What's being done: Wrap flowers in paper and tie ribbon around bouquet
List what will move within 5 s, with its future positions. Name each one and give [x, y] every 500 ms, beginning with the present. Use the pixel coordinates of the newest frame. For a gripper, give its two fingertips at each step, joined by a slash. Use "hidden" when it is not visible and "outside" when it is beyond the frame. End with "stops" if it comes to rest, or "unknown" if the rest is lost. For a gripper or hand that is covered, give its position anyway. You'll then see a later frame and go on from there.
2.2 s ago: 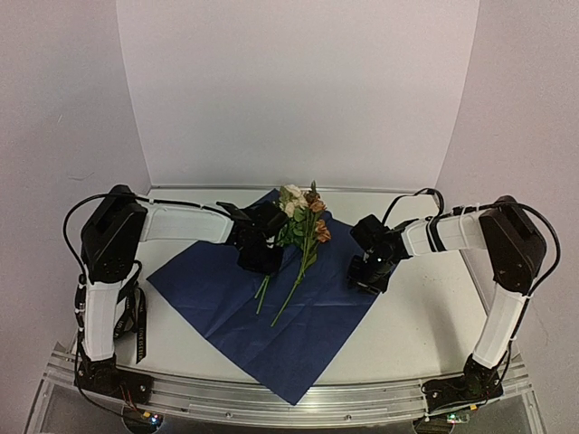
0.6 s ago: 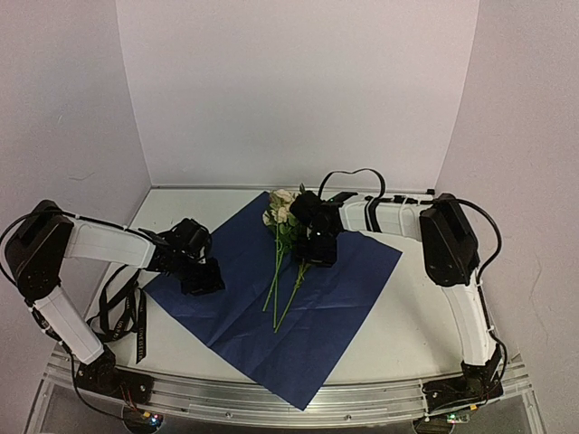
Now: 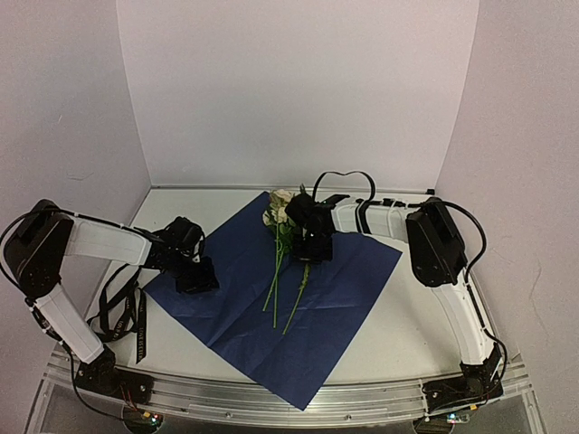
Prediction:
orange flower stem: [306, 246] [303, 241] [291, 238] [281, 235] [282, 236] [282, 236] [282, 236] [282, 236] [282, 236] [281, 241] [281, 241]
left gripper: [215, 290]/[219, 287] [213, 292]/[216, 288] [213, 292]/[216, 288] [213, 291]/[216, 287] [215, 280]/[219, 277] [217, 270]/[221, 267] [215, 273]/[219, 269] [213, 275]/[216, 271] [212, 276]/[215, 272] [211, 275]/[215, 271] [210, 269]/[214, 266]
right gripper: [305, 261]/[300, 259] [305, 254]/[300, 252] [296, 253]/[292, 251] [290, 258]/[286, 256] [304, 304]/[298, 299] [316, 348]/[309, 341] [312, 377]/[305, 371] [308, 407]/[301, 400] [304, 422]/[298, 418] [287, 422]/[283, 419] [279, 349]/[275, 346]

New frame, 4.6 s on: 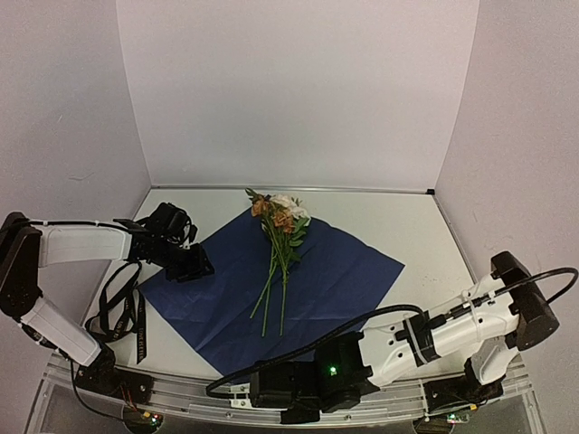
blue wrapping paper: [271, 297] [271, 289] [269, 280] [270, 271] [271, 262] stops
orange flower stem: [281, 241] [281, 241] [281, 241] [282, 237] [283, 233] stops
white flower stem: [281, 243] [281, 243] [281, 243] [283, 239] [284, 235] stops
white flower stem: [272, 259] [272, 259] [272, 259] [275, 254] [277, 248] [276, 244] stops
left gripper: [211, 275]/[214, 271] [210, 269]/[214, 265] [212, 265]/[215, 261] [223, 270]/[227, 266] [232, 275]/[235, 272] [219, 285]/[224, 280] [211, 281]/[216, 277] [214, 262]/[218, 258] [231, 273]/[235, 269] [231, 299]/[235, 296] [226, 302]/[231, 298]
right gripper: [285, 422]/[280, 419] [278, 338]/[274, 335] [271, 278]/[266, 275] [273, 270]/[269, 266] [274, 264]/[270, 260] [260, 268]/[256, 263] [261, 248]/[257, 244] [267, 250]/[263, 245] [270, 252]/[266, 248] stops

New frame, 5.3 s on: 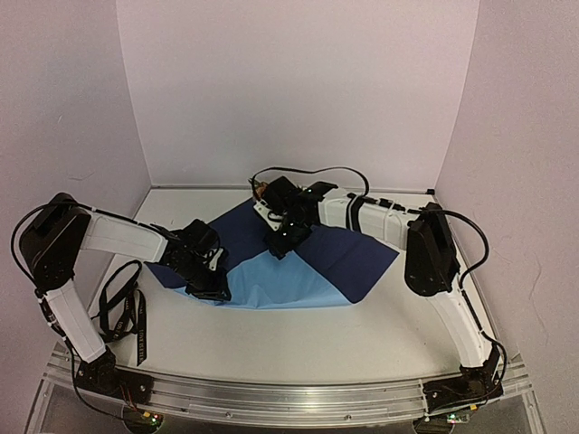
left gripper: [226, 301]/[231, 297] [226, 301]/[231, 297] [226, 301]/[230, 297] [225, 301]/[230, 297] [225, 301]/[229, 297] [224, 301]/[229, 297] [223, 301]/[227, 297] [221, 303]/[226, 299] [228, 293]/[233, 290] [247, 298]/[252, 295] [244, 305]/[248, 301]
right gripper: [277, 258]/[269, 249] [286, 259]/[280, 256] [285, 291]/[279, 288] [284, 309]/[279, 306] [287, 310]/[282, 307] [292, 314]/[287, 310] [296, 312]/[290, 308] [295, 304]/[290, 300] stops

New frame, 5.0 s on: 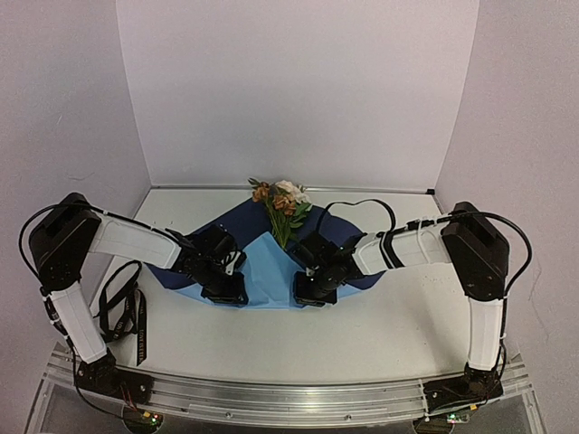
left gripper: [244, 305]/[248, 301] [214, 300]/[217, 297] [183, 297]/[186, 293] [178, 281]/[182, 277] [218, 288]/[223, 284] [230, 302]/[234, 298] [229, 305]/[233, 300] stops
right gripper: [299, 304]/[295, 300] [306, 305]/[301, 301] [314, 305]/[309, 301] [315, 304]/[311, 300] [316, 304]/[311, 300] [324, 305]/[320, 300] [348, 304]/[345, 300] [370, 309]/[366, 304] [289, 299]/[285, 295] [253, 310]/[248, 306] [255, 310]/[250, 307]

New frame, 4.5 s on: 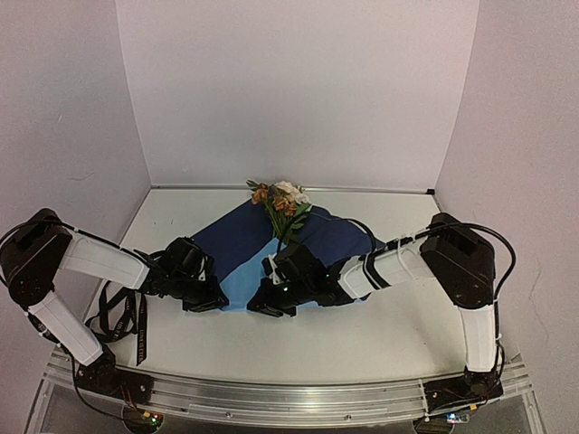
left gripper: [226, 306]/[230, 301] [226, 306]/[230, 301] [226, 306]/[230, 301] [226, 306]/[230, 301] [226, 305]/[230, 300] [227, 303]/[230, 298] [230, 301]/[234, 296] [242, 299]/[246, 294] [255, 297]/[258, 293] stops
right gripper: [251, 311]/[246, 307] [255, 310]/[251, 307] [256, 306]/[251, 303] [267, 306]/[263, 302] [292, 307]/[288, 302] [334, 307]/[331, 299] [363, 307]/[360, 296] [356, 307]/[354, 296] [349, 306]/[347, 295] [347, 304]/[345, 293] [347, 300]/[345, 291]

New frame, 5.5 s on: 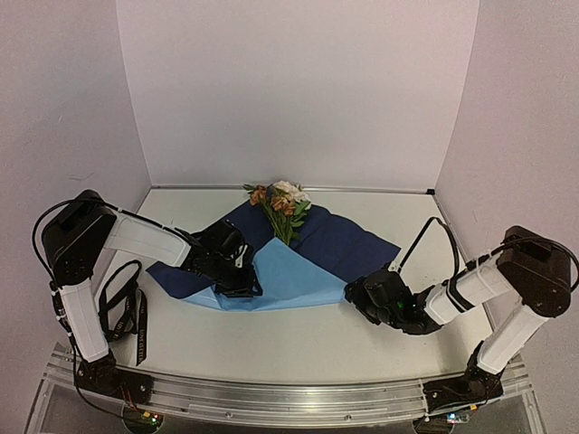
blue wrapping paper: [272, 261] [273, 260] [286, 272] [291, 278] [292, 280] [292, 281] [292, 281] [294, 282] [295, 283] [292, 282] [286, 281]
orange flower stem: [283, 231] [283, 231] [294, 240] [299, 245] [301, 247] [303, 248] [307, 249] stops
white flower stem: [288, 230] [288, 230] [299, 238] [303, 243] [304, 245] [306, 246] [309, 247] stops
white flower stem: [280, 244] [280, 244] [290, 253] [295, 257] [296, 259] [298, 261] [301, 262] stops
left gripper: [260, 297]/[263, 292] [260, 297]/[263, 292] [274, 311]/[278, 306] [320, 314]/[324, 308] [327, 325]/[332, 320] [331, 330]/[336, 326] stops
right gripper: [346, 297]/[345, 288] [351, 299]/[349, 295] [367, 319]/[365, 315] [376, 324]/[374, 321] [379, 325]/[377, 320] [377, 317]/[375, 311] [375, 308]/[371, 301] [378, 308]/[375, 301] [390, 311]/[388, 304] [393, 314]/[391, 308] [384, 310]/[381, 305]

